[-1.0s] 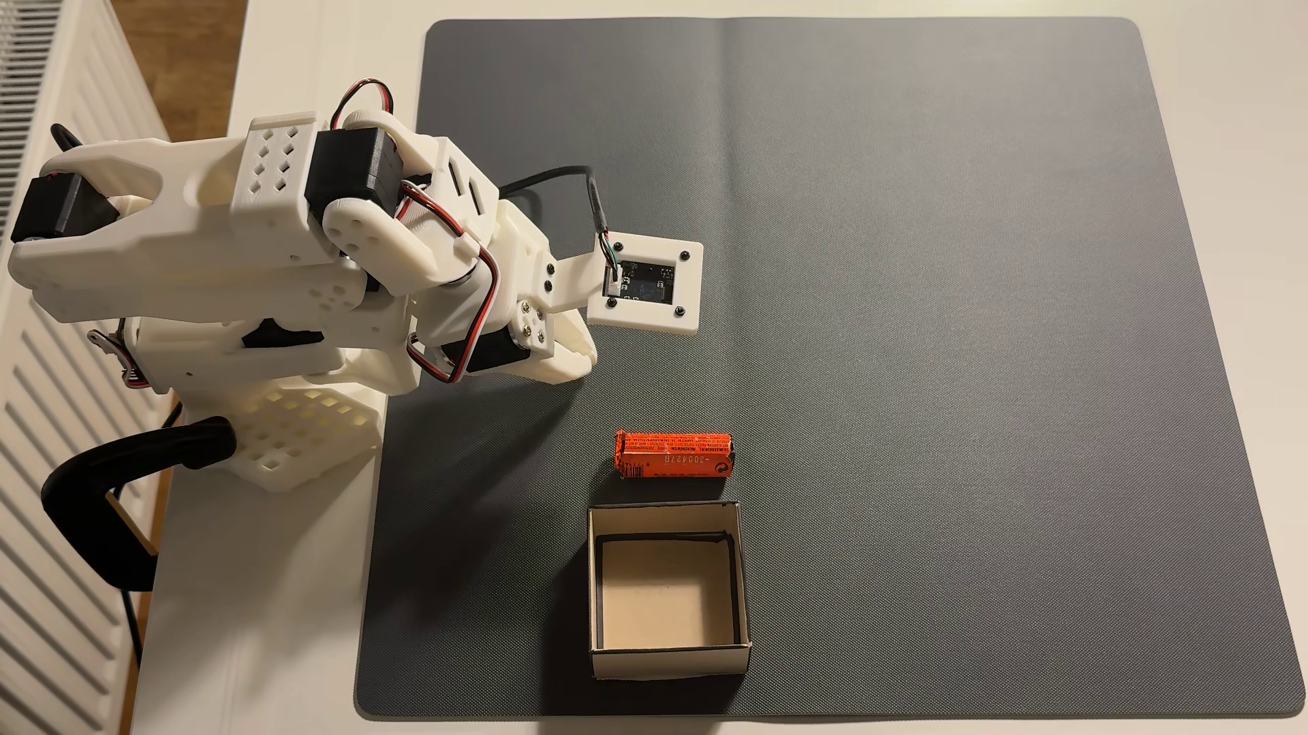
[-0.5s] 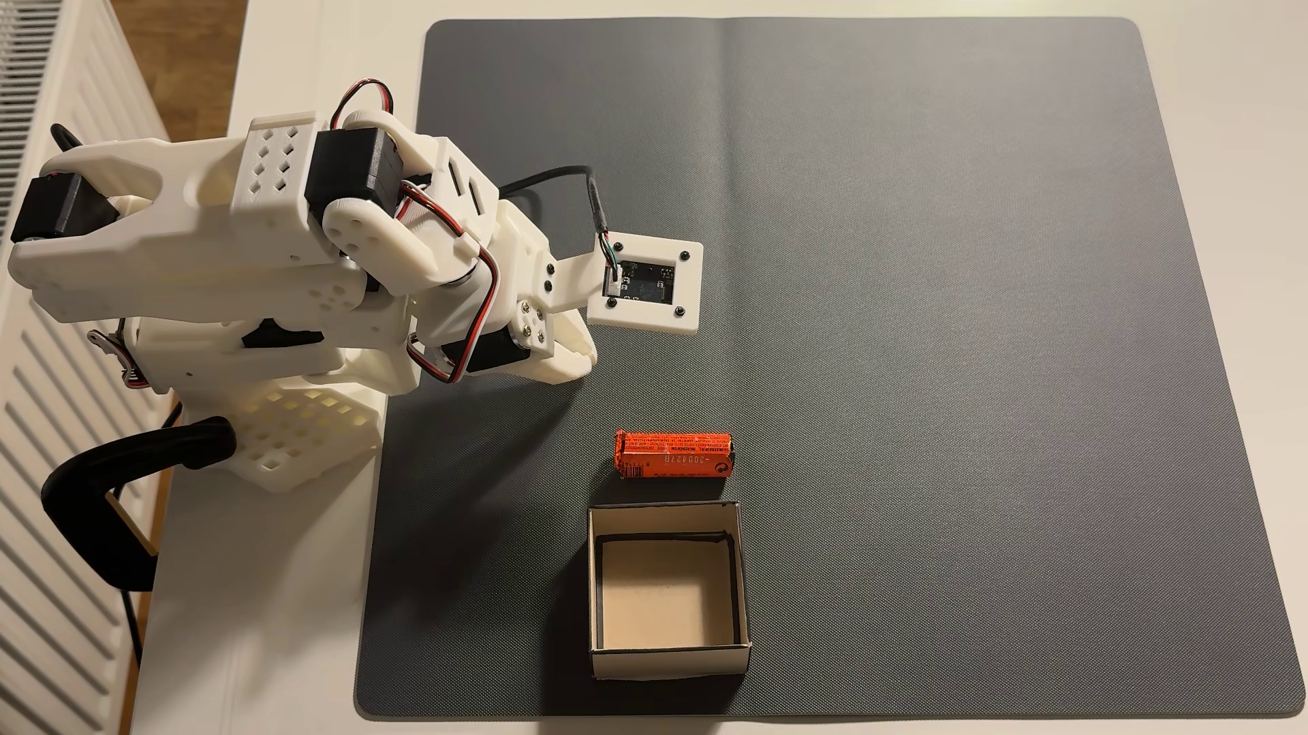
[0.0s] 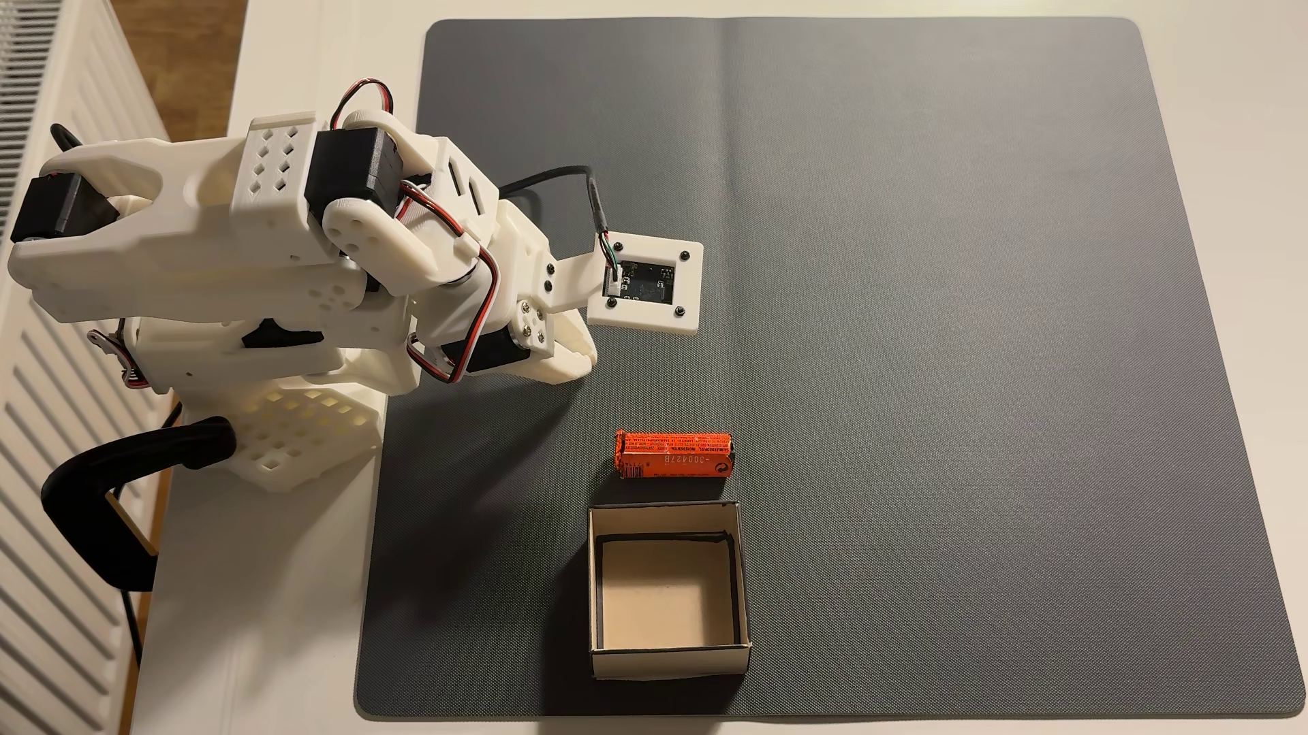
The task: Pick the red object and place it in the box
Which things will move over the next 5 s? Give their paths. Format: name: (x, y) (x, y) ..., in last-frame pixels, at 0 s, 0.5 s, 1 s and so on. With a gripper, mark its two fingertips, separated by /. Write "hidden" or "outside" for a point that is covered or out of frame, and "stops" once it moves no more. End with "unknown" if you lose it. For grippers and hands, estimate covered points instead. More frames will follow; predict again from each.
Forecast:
gripper: (618, 383)/(618, 383) (618, 383)/(618, 383) (660, 368)/(660, 368) (673, 329)/(673, 329) (681, 399)/(654, 404) (689, 413)/(659, 418) (693, 419)/(664, 423) (681, 414)/(651, 418) (703, 426)/(668, 426) (725, 450)/(691, 449) (713, 455)/(692, 454)

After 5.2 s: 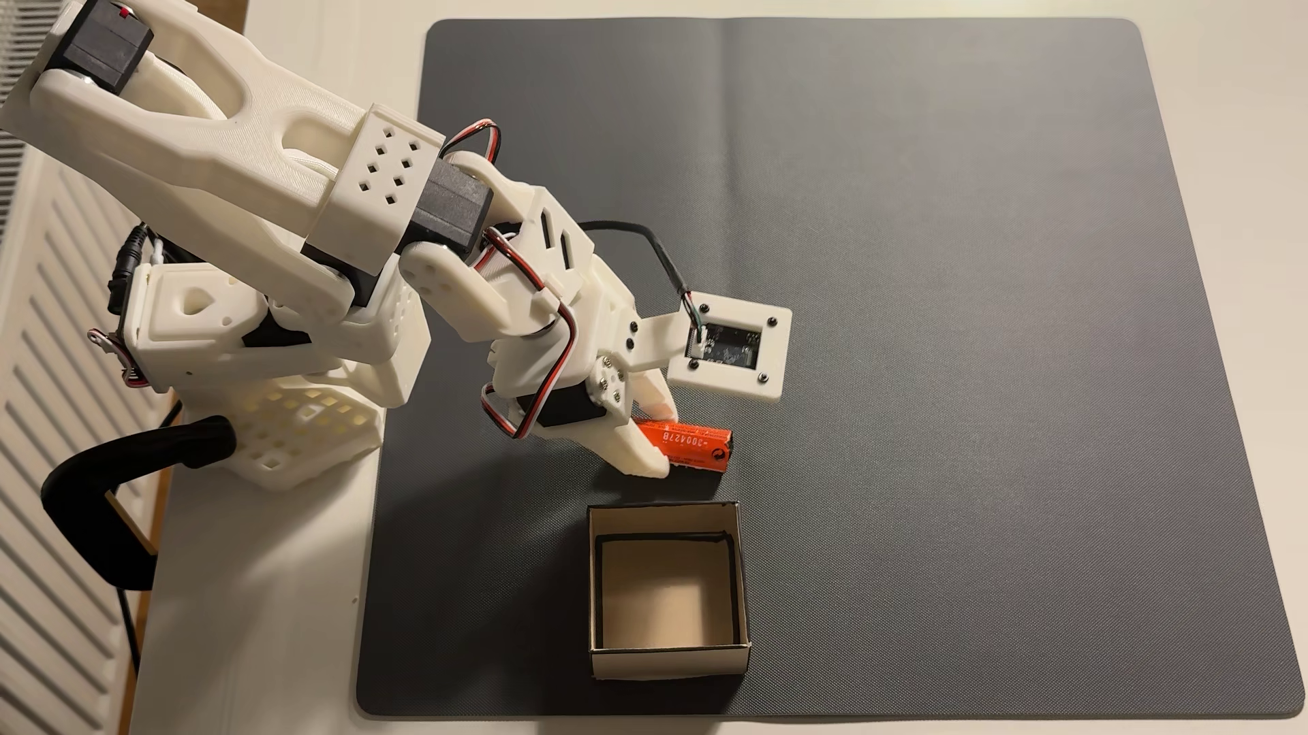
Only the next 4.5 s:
red candy pack: (676, 443) (717, 404) (668, 500) (655, 535) (644, 564) stops
gripper: (713, 455)/(693, 454) (742, 421)/(720, 421) (686, 516)/(666, 515) (679, 544)/(660, 544) (681, 544)/(654, 543) (719, 454)/(718, 454) (709, 291)/(709, 291) (684, 359)/(684, 359) (622, 377)/(622, 377) (619, 378)/(619, 378)

